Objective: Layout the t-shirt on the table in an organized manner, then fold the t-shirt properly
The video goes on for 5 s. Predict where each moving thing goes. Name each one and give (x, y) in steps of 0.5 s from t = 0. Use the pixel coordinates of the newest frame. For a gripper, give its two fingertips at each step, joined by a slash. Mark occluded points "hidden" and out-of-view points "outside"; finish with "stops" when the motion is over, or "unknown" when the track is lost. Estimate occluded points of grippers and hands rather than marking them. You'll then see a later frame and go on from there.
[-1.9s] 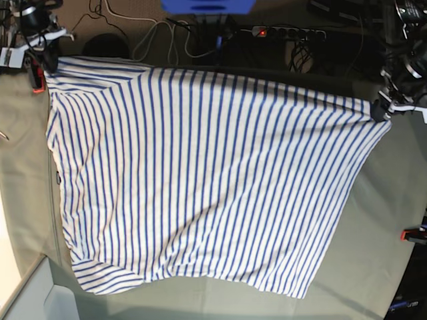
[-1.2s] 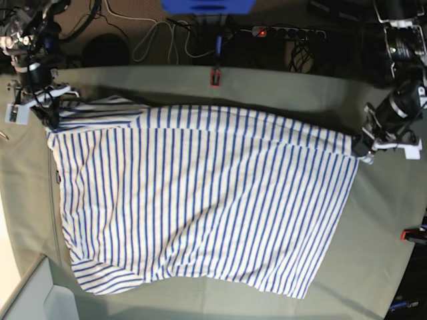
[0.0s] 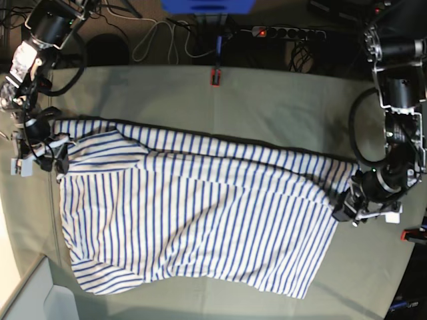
blue and white striped t-shirt: (197, 205) (197, 205) (197, 205) (197, 205) (198, 205) (198, 206) (197, 207) (197, 209) (198, 195) (201, 181) (204, 166)
robot's left gripper: (342, 206)/(337, 217) (358, 165)/(341, 190) (359, 161)/(340, 179) (354, 166)/(351, 169) (362, 171)/(361, 171) (364, 170)/(363, 171) (374, 169)/(374, 170) (385, 199)/(384, 200) (380, 166)/(380, 167) (384, 117)/(384, 118) (381, 101)/(381, 102)
robot's right gripper: (66, 169)/(52, 167) (62, 151)/(44, 150) (70, 135)/(52, 133) (71, 129)/(53, 127) (72, 129)/(52, 127) (61, 128)/(42, 123) (47, 121)/(45, 120) (27, 154)/(25, 154) (35, 129)/(33, 129) (41, 95)/(39, 95) (48, 78)/(47, 78)

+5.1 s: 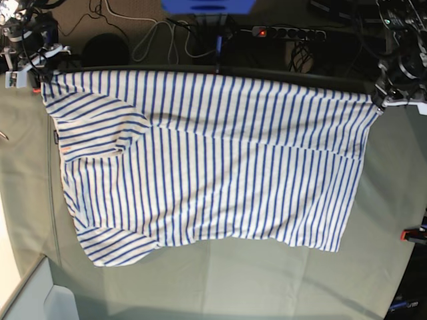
blue and white striped t-shirt: (204, 163) (205, 162) (206, 163) (210, 170) stops
robot's left gripper: (379, 101)/(379, 102) (396, 111)/(384, 128) (412, 190)/(402, 210) (414, 189)/(403, 210) (411, 185)/(400, 206) (409, 179)/(398, 199) (409, 176)/(398, 196) (408, 175)/(398, 195) (404, 174)/(394, 194) (404, 173)/(393, 193) (405, 189)/(396, 210)
robot's right gripper: (48, 78)/(47, 78) (27, 81)/(11, 77) (13, 145)/outside (17, 165)/outside (17, 161)/outside (10, 153)/outside outside outside outside (26, 112)/(8, 107) (58, 197)/(38, 195)

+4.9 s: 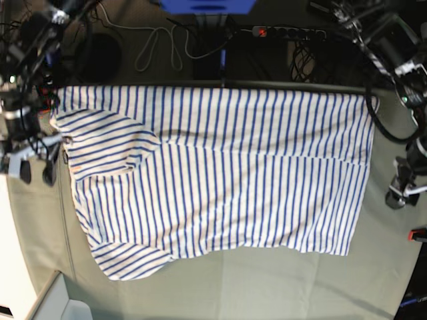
blue and white striped t-shirt: (211, 172) (211, 172) (211, 172) (211, 172) (211, 172) (211, 172) (211, 172) (211, 172) (211, 171) (210, 164) (209, 157)
robot's left gripper: (403, 183)/(393, 203) (405, 209)/(391, 227) (386, 211)/(368, 224) (386, 211)/(367, 224) (384, 210)/(365, 223) (358, 211)/(337, 218) (367, 202)/(346, 209) (360, 202)/(353, 205) (350, 210)/(348, 211) (369, 198)/(368, 198) (365, 178)/(364, 178)
robot's right gripper: (54, 183)/(34, 181) (82, 222)/(65, 222) (84, 235)/(67, 231) (94, 217)/(77, 215) (95, 211)/(80, 208) (93, 208)/(82, 206) (93, 208)/(82, 206) (92, 208)/(83, 206) (88, 208)/(84, 207) (70, 201)/(67, 201) (64, 179)/(61, 179)

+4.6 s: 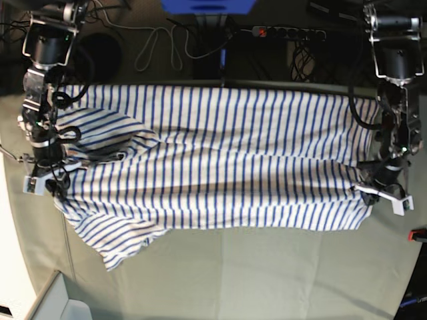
blue and white striped t-shirt: (210, 162) (209, 156) (208, 149) (207, 145) stops
robot's left gripper: (369, 200)/(368, 201) (365, 176)/(364, 176) (364, 167)/(363, 168) (375, 166)/(374, 166) (375, 155)/(358, 163) (397, 183)/(375, 196) (385, 188)/(365, 202) (378, 181)/(355, 191) (372, 201)/(349, 209) (359, 199)/(336, 208) (363, 204)/(339, 213)
robot's right gripper: (64, 199)/(62, 198) (64, 177)/(62, 177) (69, 166)/(67, 166) (63, 157)/(61, 157) (64, 160)/(49, 159) (48, 181)/(33, 178) (51, 202)/(35, 199) (67, 208)/(52, 207) stops

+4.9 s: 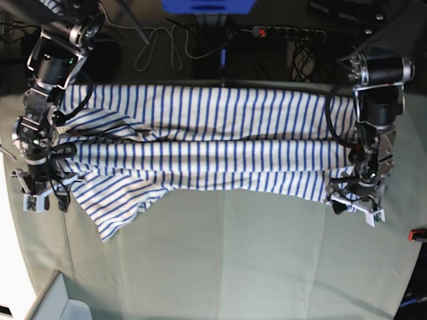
blue and white striped t-shirt: (207, 145) (208, 145) (208, 146) (208, 146) (208, 146) (208, 146) (208, 146) (208, 146) (210, 150) stops
robot's left gripper: (361, 199)/(338, 209) (362, 197)/(339, 206) (356, 199)/(351, 201) (356, 199)/(354, 200) (357, 199)/(355, 199) (357, 199)/(355, 199) (358, 196)/(356, 197) (358, 196)/(356, 197) (359, 200)/(357, 200) (367, 214)/(366, 215) (366, 210)/(364, 211)
robot's right gripper: (67, 209)/(52, 207) (68, 209)/(52, 207) (72, 207)/(58, 205) (91, 215)/(74, 215) (93, 207)/(74, 207) (84, 203)/(83, 203) (88, 212)/(71, 211) (92, 203)/(76, 202) (77, 207)/(76, 207) (73, 234)/(71, 235) (87, 216)/(65, 219)

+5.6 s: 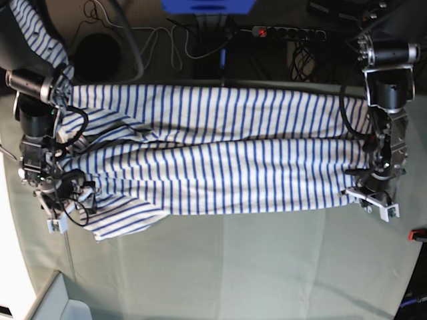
blue and white striped t-shirt: (211, 153) (211, 153) (210, 157) (213, 162) (216, 166) (216, 164) (214, 149) (212, 139) (212, 137) stops
robot's left gripper: (366, 201)/(364, 202) (365, 201)/(364, 202) (366, 207)/(365, 208) (375, 234)/(373, 234) (388, 237)/(386, 238) (384, 241)/(382, 242) (381, 214)/(379, 214) (384, 177)/(383, 177) (384, 164)/(382, 165) (376, 141)/(373, 142) (383, 137)/(362, 146)
robot's right gripper: (95, 209)/(73, 209) (91, 205)/(87, 205) (75, 227)/(74, 228) (79, 234)/(78, 235) (77, 240)/(76, 241) (62, 225)/(61, 225) (64, 194)/(63, 194) (68, 155)/(67, 155) (65, 138)/(64, 138) (70, 127)/(64, 128) (52, 142)/(36, 142)

